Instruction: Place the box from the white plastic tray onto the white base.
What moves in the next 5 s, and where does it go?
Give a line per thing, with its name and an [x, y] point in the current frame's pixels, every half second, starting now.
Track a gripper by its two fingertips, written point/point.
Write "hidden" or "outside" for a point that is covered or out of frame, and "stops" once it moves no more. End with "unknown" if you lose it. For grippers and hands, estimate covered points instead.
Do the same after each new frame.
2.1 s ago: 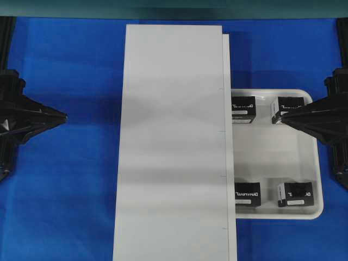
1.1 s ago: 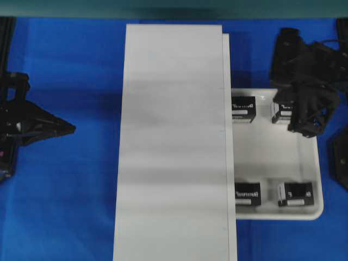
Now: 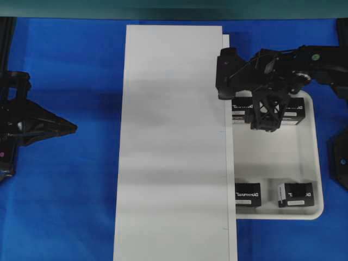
small black Dynamixel box: [242, 110] [242, 110] [242, 110] [248, 108] [249, 93] [235, 69] [218, 65] [214, 70] stops
robot's right gripper: [246, 123]/[246, 87] [243, 127]/[244, 94] [240, 129]/[241, 96] [241, 123]/[242, 103] [251, 109]/[252, 87] [228, 76]/[231, 53] [213, 80]/[215, 59] [210, 85]/[211, 63] [208, 86]/[208, 65] [209, 87]/[209, 66] [207, 93]/[208, 59]

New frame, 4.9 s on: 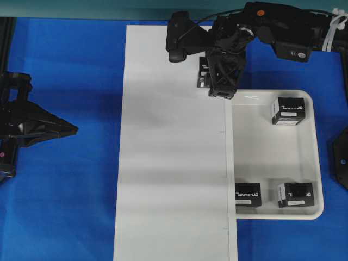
robot's left gripper: [73, 133]/[73, 133] [73, 133]/[73, 133] [73, 133]/[73, 133] [60, 129]/[60, 129] [55, 121]/[55, 121] [49, 117]/[49, 117] [44, 115]/[44, 115] [36, 112]/[36, 112] [33, 114]/[33, 114] [30, 112]/[30, 112] [25, 108]/[25, 108]
robot's right gripper: [209, 90]/[209, 62] [206, 93]/[207, 58] [193, 79]/[197, 42] [208, 69]/[216, 31] [257, 76]/[266, 33] [308, 104]/[310, 56] [326, 113]/[325, 63] [327, 133]/[324, 77] [329, 136]/[325, 80] [327, 142]/[321, 88] [345, 146]/[338, 93]

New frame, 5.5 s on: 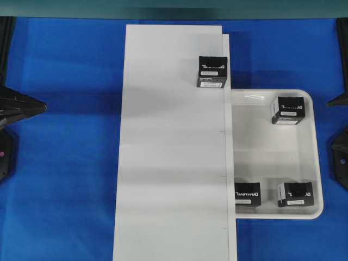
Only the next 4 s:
robot's left gripper: [32, 107]/[32, 107] [29, 106]/[29, 106] [27, 115]/[27, 115] [25, 119]/[25, 119] [28, 121]/[28, 121] [26, 120]/[26, 120] stops
robot's right gripper: [340, 151]/[331, 101] [341, 150]/[333, 100] [336, 146]/[330, 98] [335, 146]/[329, 98] [336, 143]/[331, 94] [340, 135]/[336, 86] [344, 131]/[335, 86] stops

